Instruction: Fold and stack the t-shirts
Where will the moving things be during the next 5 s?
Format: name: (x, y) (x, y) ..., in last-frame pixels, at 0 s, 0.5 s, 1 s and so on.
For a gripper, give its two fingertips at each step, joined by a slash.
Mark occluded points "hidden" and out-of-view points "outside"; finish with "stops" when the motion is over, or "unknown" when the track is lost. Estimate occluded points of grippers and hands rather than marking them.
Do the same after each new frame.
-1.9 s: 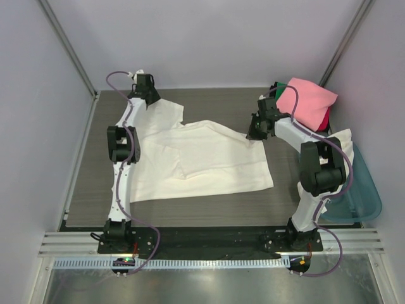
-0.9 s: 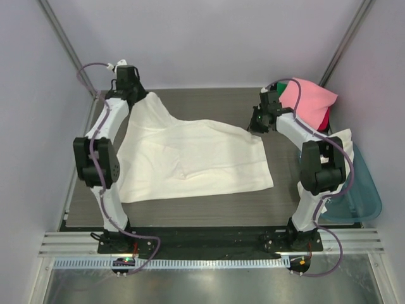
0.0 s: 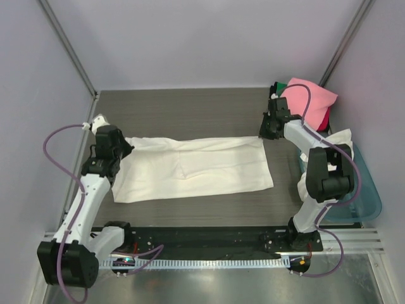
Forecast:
white t-shirt with red Coca-Cola print: (191, 168) (193, 169) (193, 169) (193, 169) (193, 169) (193, 169) (193, 169) (194, 170) (195, 164) (190, 173) (190, 178)
robot's left gripper: (127, 144)/(127, 144) (119, 174)/(125, 166) (126, 175)/(132, 166) (130, 174)/(137, 166) (130, 178)/(137, 170) (135, 185)/(135, 185) (135, 185)/(135, 185) (136, 182)/(139, 178) (145, 172)/(148, 169) (157, 134)/(159, 132) (182, 117)/(193, 114)
robot's right gripper: (261, 136)/(261, 136) (256, 140)/(272, 144) (239, 127)/(253, 131) (230, 153)/(243, 155) (232, 160)/(246, 161) (197, 145)/(205, 145) (194, 174)/(201, 173) (221, 153)/(228, 153) (232, 162)/(238, 162) (205, 195)/(210, 195) (182, 216)/(194, 213)

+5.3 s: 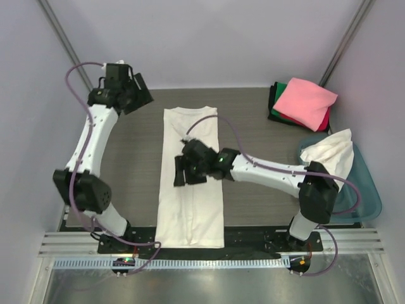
white t-shirt with red Coca-Cola print: (190, 179) (190, 179) (191, 169) (193, 154) (193, 152) (193, 152) (193, 152) (193, 152) (195, 151) (197, 140) (196, 131)
robot's left gripper: (141, 107)/(154, 100) (135, 172)/(149, 166) (133, 170)/(147, 164) (133, 170)/(147, 164) (150, 189)/(161, 183) (156, 207)/(165, 201) (157, 207)/(165, 201) (161, 206)/(162, 205) (168, 207)/(168, 207) (167, 172)/(167, 172) (164, 137)/(164, 137)
robot's right gripper: (175, 184)/(188, 182) (182, 138)/(191, 140) (185, 128)/(191, 131) (190, 103)/(198, 108) (209, 106)/(221, 111) (221, 211)/(232, 213) (216, 208)/(224, 211) (219, 210)/(221, 211) (226, 211)/(226, 211) (227, 175)/(227, 175) (226, 137)/(226, 137)

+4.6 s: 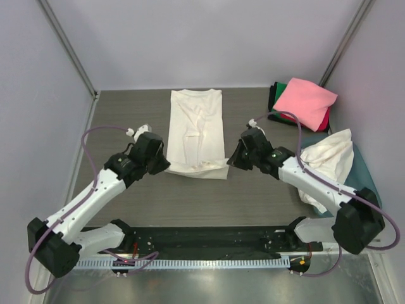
robot's left gripper: (168, 163)/(168, 163) (164, 133)/(164, 133) (168, 127)/(168, 127) (169, 125)/(169, 125) (165, 111)/(171, 107) (166, 143)/(174, 138) (177, 163)/(183, 160) (178, 174)/(184, 170) (167, 179)/(176, 174) (165, 181)/(175, 175) (172, 173)/(175, 171)
robot's right gripper: (229, 163)/(229, 163) (225, 131)/(225, 131) (224, 129)/(224, 129) (223, 128)/(223, 128) (216, 106)/(225, 110) (208, 138)/(216, 141) (207, 159)/(213, 162) (210, 163)/(217, 165) (220, 166)/(230, 169) (228, 171)/(238, 174) (229, 167)/(231, 168)

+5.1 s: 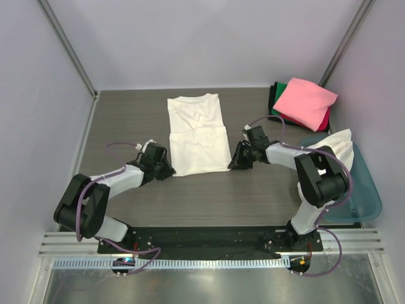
white t-shirt with red Coca-Cola print: (198, 135) (198, 142) (198, 159) (199, 165) (199, 161) (198, 157) (197, 152) (196, 152) (194, 153) (190, 155) (191, 156)
robot's left gripper: (172, 173)/(175, 171) (172, 180)/(172, 180) (162, 185)/(162, 185) (159, 168)/(159, 168) (163, 142)/(163, 142) (162, 135)/(162, 135) (161, 131)/(161, 130) (146, 135)/(155, 128) (147, 164)/(155, 158) (146, 167)/(155, 161) (167, 164)/(173, 160)
robot's right gripper: (229, 167)/(230, 168) (233, 179)/(233, 179) (234, 193)/(234, 193) (236, 170)/(237, 170) (238, 143)/(238, 143) (230, 133)/(230, 133) (217, 122)/(224, 124) (218, 130)/(228, 133) (220, 162)/(224, 163) (216, 160)/(226, 162) (198, 170)/(200, 171)

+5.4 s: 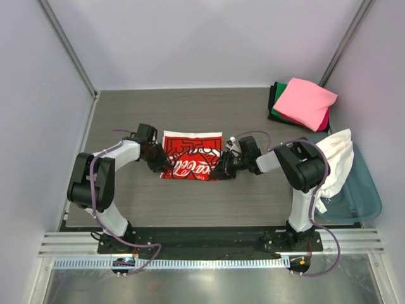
white t-shirt with red Coca-Cola print: (192, 156) (194, 157) (194, 157) (194, 157) (192, 160) (213, 149) (246, 130) (269, 110) (288, 96) (295, 97) (301, 97)
robot's left gripper: (167, 171)/(172, 168) (155, 155)/(166, 151) (139, 172)/(152, 168) (139, 171)/(151, 168) (138, 170)/(151, 167) (138, 170)/(150, 166) (139, 170)/(151, 166) (140, 171)/(152, 167) stops
robot's right gripper: (210, 177)/(211, 178) (217, 175)/(227, 180) (217, 140)/(230, 145) (212, 135)/(222, 138) (207, 147)/(207, 147) (227, 136)/(228, 136) (257, 112)/(258, 112) (277, 91)/(278, 91) (298, 76)/(299, 77) (311, 74)/(313, 74) (326, 76)/(327, 76)

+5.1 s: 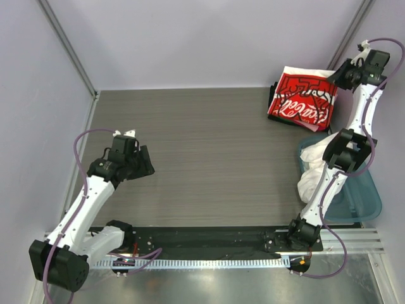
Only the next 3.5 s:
robot's left gripper: (143, 173)/(154, 170) (144, 174)/(154, 171) (143, 173)/(154, 170) (142, 172)/(153, 169) (143, 172)/(153, 169) (142, 172)/(153, 169) (136, 170)/(153, 165) (131, 169)/(151, 163)
robot's right gripper: (327, 79)/(328, 80) (329, 83)/(339, 88) (336, 75)/(354, 86) (310, 66)/(325, 73) (323, 85)/(338, 94) (321, 72)/(338, 82) (263, 76)/(284, 81) (217, 178)/(237, 178)

